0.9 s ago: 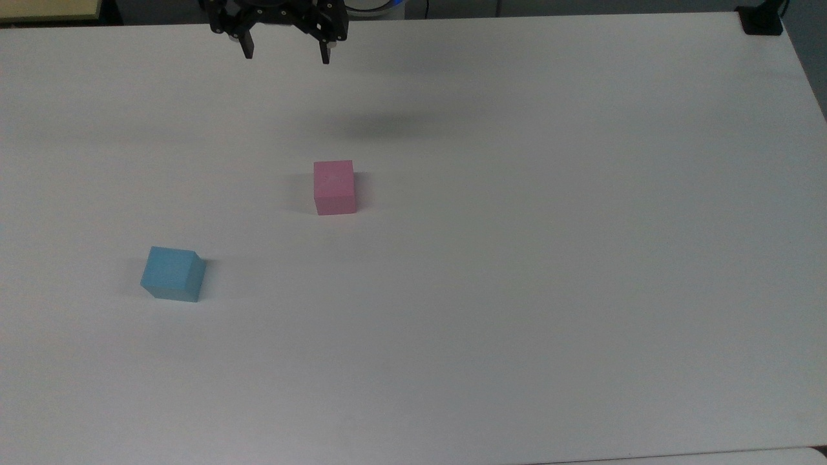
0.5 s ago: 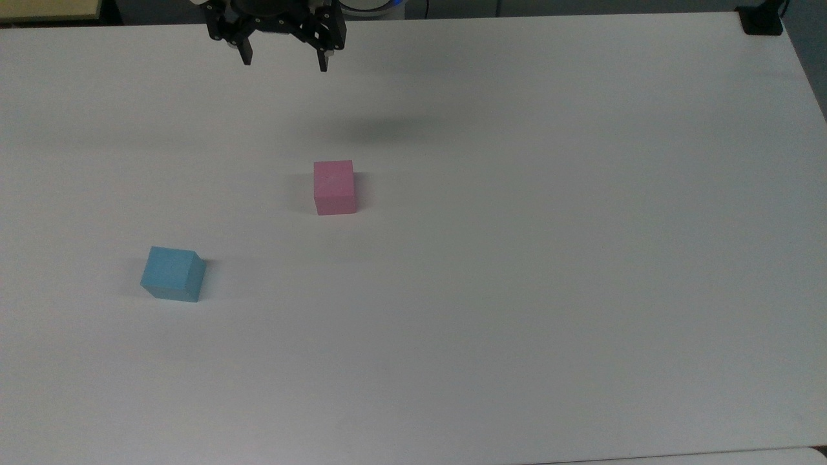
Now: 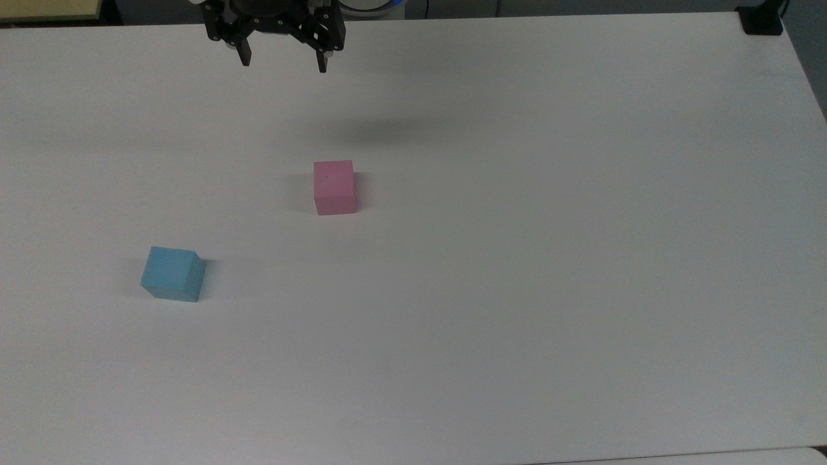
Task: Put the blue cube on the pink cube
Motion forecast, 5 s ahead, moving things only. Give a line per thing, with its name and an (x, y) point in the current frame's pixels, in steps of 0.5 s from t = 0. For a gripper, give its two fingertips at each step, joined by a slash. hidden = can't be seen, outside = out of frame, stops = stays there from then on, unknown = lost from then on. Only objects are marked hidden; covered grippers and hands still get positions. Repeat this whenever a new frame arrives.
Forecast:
blue cube: (173, 274) (173, 274) (173, 274) (173, 274) (176, 275) (161, 284) (217, 231) (301, 173) (327, 159) stops
gripper: (251, 62)/(320, 68) (208, 94)/(277, 104) (132, 169)/(196, 185) (121, 225)/(182, 241) (152, 267)/(209, 280) (151, 293)/(189, 303) (181, 243)/(224, 252) (294, 182)/(335, 183) (311, 172)/(349, 172) (304, 169)/(356, 170) (296, 158)/(356, 160)

